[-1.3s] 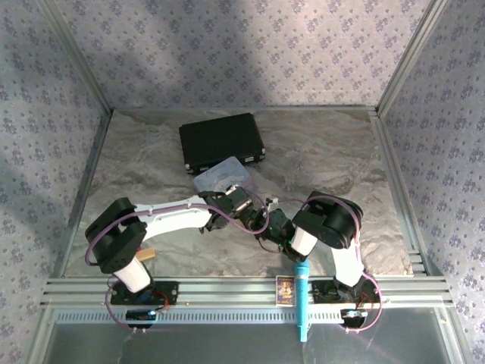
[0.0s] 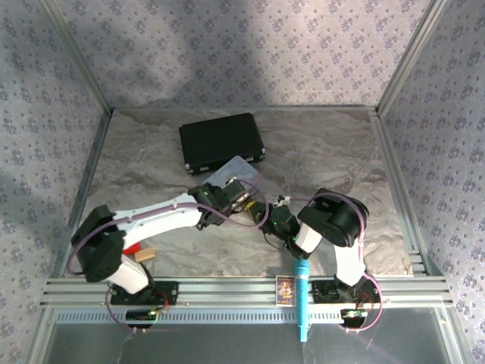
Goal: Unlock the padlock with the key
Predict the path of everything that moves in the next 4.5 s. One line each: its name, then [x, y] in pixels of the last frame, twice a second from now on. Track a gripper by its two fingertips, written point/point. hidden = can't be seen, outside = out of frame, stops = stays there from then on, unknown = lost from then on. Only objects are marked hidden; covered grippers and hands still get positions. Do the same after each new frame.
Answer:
brass padlock: [248, 202] hidden hidden hidden [256, 211] [273, 217] [282, 221] [286, 224] stops
small padlock key: hidden hidden hidden hidden hidden [277, 228] [282, 231] [286, 234] stops
robot's left gripper: [206, 193]/[220, 208] [218, 188]/[231, 206] [218, 195]/[225, 206] [215, 195]/[224, 206] [201, 188]/[218, 206] [182, 187]/[204, 199] [176, 187]/[202, 197] [141, 177]/[171, 173] [117, 189]/[144, 181] [134, 180]/[159, 176]
robot's right gripper: [250, 205]/[250, 205] [250, 205]/[250, 205] [251, 202]/[251, 202] [253, 207]/[253, 207] [258, 213]/[258, 213] [279, 218]/[279, 218] [286, 224]/[296, 227] [305, 185]/[333, 186] [335, 183]/[361, 189] [327, 178]/[353, 180]

